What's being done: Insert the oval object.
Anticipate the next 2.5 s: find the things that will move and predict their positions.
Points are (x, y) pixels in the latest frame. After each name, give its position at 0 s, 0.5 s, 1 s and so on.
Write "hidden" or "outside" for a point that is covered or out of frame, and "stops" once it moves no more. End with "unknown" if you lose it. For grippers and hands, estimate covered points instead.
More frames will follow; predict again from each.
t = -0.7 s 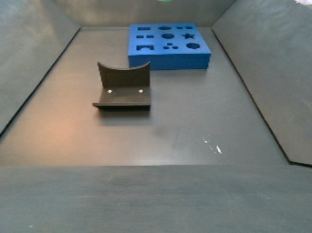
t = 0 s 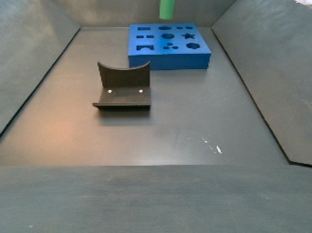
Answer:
green oval peg: (167, 7) (169, 12) (169, 13) (167, 13) (166, 15) (167, 18)

